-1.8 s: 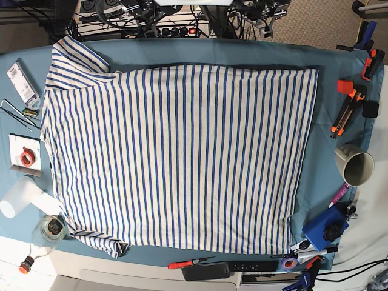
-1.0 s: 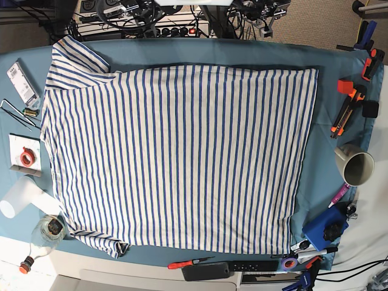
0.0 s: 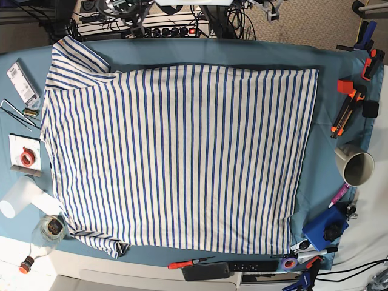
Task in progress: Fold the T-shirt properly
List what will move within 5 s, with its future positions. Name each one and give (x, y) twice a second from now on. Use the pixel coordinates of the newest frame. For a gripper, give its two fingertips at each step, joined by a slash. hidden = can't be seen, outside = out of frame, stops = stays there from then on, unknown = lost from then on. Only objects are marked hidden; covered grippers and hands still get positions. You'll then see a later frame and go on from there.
robot's left gripper: (253, 1)/(253, 1) (276, 4)/(275, 4) (288, 11)/(287, 11) (300, 26)/(299, 26) (318, 41)/(317, 41) (319, 53)/(319, 53) (326, 54)/(312, 54) (326, 55)/(312, 54) (326, 59)/(313, 58) stops
robot's right gripper: (140, 10)/(135, 12) (137, 11)/(131, 13) (135, 16)/(129, 18) (135, 22)/(128, 24) (131, 38)/(123, 40) (108, 54)/(100, 56) (105, 57)/(97, 59) (134, 66)/(126, 68) (122, 71)/(114, 73) (171, 55)/(164, 58) (96, 74)/(88, 74)

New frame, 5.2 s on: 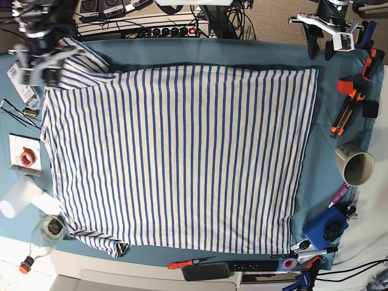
robot's left gripper: (326, 60)/(313, 60) (325, 63)/(311, 62) (325, 63)/(311, 62) (325, 63)/(311, 62) (323, 75)/(302, 75) (330, 89)/(310, 90) (324, 88)/(305, 90) (321, 86)/(302, 88) (321, 86)/(302, 88) (320, 87)/(304, 88) (305, 86)/(303, 86)
robot's right gripper: (61, 77)/(54, 77) (48, 66)/(44, 64) (55, 64)/(48, 62) (62, 56)/(55, 54) (63, 55)/(52, 52) (51, 62)/(39, 60) (48, 62)/(37, 59) (54, 56)/(45, 52) (60, 64)/(52, 60) (81, 74)/(74, 71) (73, 75)/(73, 75)

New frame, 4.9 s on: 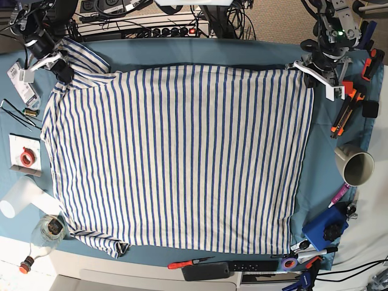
blue and white striped T-shirt: (173, 155) (174, 154) (184, 149) (184, 147) (183, 153) (182, 161) (182, 167) (181, 171) (181, 175) (181, 179) (181, 180)
robot's left gripper: (308, 87)/(307, 87) (316, 88)/(314, 88) (339, 79)/(338, 79) (345, 83)/(343, 84) (347, 96)/(346, 96) (334, 105)/(333, 106) (338, 122)/(336, 122) (336, 130)/(334, 131) (316, 140)/(315, 140) (316, 160)/(314, 161) (312, 169)/(310, 170)
robot's right gripper: (76, 72)/(75, 72) (61, 85)/(60, 84) (61, 87)/(60, 87) (43, 86)/(41, 86) (59, 102)/(58, 102) (47, 112)/(46, 112) (49, 118)/(48, 118) (59, 134)/(58, 134) (59, 151)/(57, 151) (59, 166)/(58, 165) (62, 162)/(61, 162)

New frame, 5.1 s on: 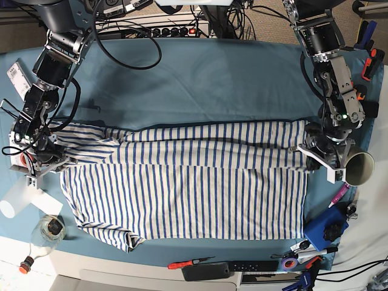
robot's left gripper: (313, 172)/(311, 172) (315, 174)/(314, 175) (310, 170)/(309, 170) (307, 172)/(304, 172) (312, 169)/(300, 170) (309, 152)/(296, 153) (304, 149)/(292, 150) (296, 149)/(284, 151) (296, 150)/(284, 151) (296, 150)/(284, 151) (290, 149)/(289, 149)
robot's right gripper: (62, 162)/(61, 162) (61, 166)/(60, 166) (58, 174)/(56, 174) (63, 174)/(55, 172) (65, 176)/(56, 174) (53, 166)/(45, 164) (27, 157)/(20, 153) (33, 141)/(26, 137) (58, 136)/(52, 132) (63, 134)/(56, 130) (62, 134)/(60, 133)

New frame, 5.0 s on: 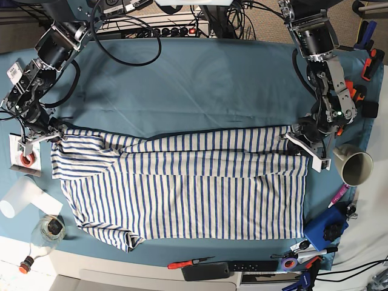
blue and white striped T-shirt: (180, 184) (181, 183) (185, 178) (190, 163) (193, 149) (190, 140) (193, 126) stops
robot's left gripper: (290, 149)/(289, 149) (290, 142)/(288, 142) (307, 137)/(305, 137) (320, 123)/(318, 123) (325, 108)/(322, 108) (328, 99)/(326, 99) (339, 93)/(337, 93) (346, 92)/(336, 92) (350, 97)/(340, 97) (362, 104)/(350, 105) (356, 120)/(344, 121)
robot's right gripper: (62, 134)/(60, 133) (68, 134)/(67, 133) (60, 123)/(58, 123) (64, 104)/(62, 104) (49, 104)/(47, 103) (51, 83)/(50, 83) (45, 73)/(44, 72) (47, 79)/(43, 77) (48, 83)/(44, 82) (31, 90)/(28, 89) (28, 95)/(20, 94)

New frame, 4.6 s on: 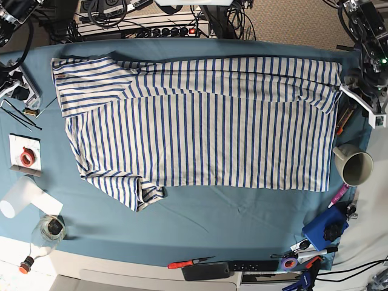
robot's left gripper: (363, 109)/(350, 110) (356, 120)/(344, 121) (358, 125)/(346, 126) (358, 131)/(346, 131) (358, 131)/(345, 132) (355, 135)/(343, 136) (341, 147)/(328, 145) (308, 149)/(295, 145) stops
robot's right gripper: (29, 92)/(25, 91) (29, 94)/(20, 92) (14, 103)/(6, 102) (11, 104)/(3, 103) (28, 98)/(20, 96) (50, 121)/(41, 120) (78, 167)/(67, 168) (90, 176)/(80, 178) (98, 181)/(88, 187) (92, 173)/(83, 178) (91, 169)/(90, 169)

